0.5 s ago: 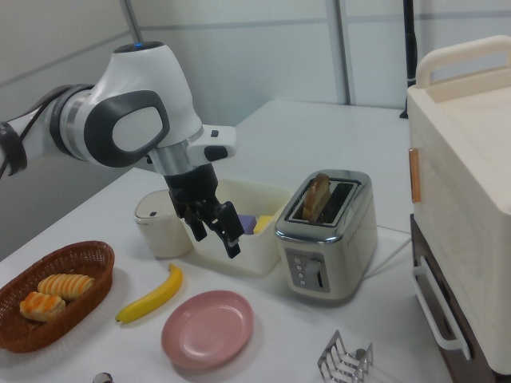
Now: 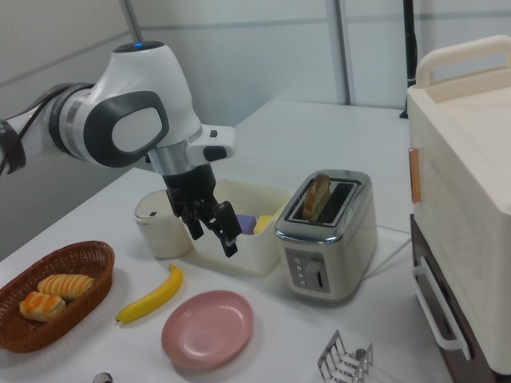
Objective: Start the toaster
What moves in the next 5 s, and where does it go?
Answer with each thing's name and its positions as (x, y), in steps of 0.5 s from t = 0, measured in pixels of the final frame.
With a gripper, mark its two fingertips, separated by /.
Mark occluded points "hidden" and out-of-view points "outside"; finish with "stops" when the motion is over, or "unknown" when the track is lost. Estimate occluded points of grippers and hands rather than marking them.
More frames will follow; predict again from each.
toaster lever: (313, 266) (313, 266) (313, 266) (313, 266) (313, 266) (313, 266) (313, 266) (313, 267) (313, 276) (313, 282) (315, 276)
gripper: (232, 254)/(202, 238) (233, 253)/(201, 239) (233, 253)/(201, 239) (231, 255)/(205, 244) (218, 252)/(217, 252) (253, 246)/(253, 246) (299, 252)/(298, 252) (312, 264)/(312, 264) (310, 274)/(310, 274) (313, 282)/(312, 282) (316, 281)/(316, 281)

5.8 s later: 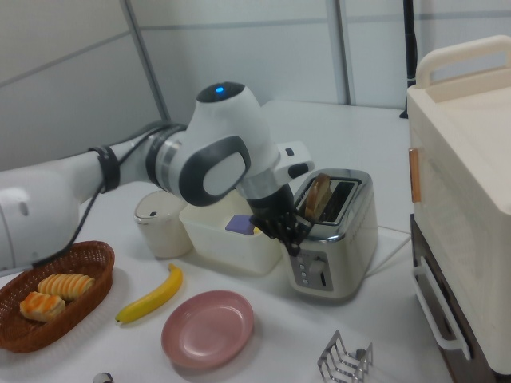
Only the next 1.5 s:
gripper: (299, 253)/(299, 253) (266, 241)/(243, 229) (251, 251)/(224, 228) (252, 252)/(222, 231)

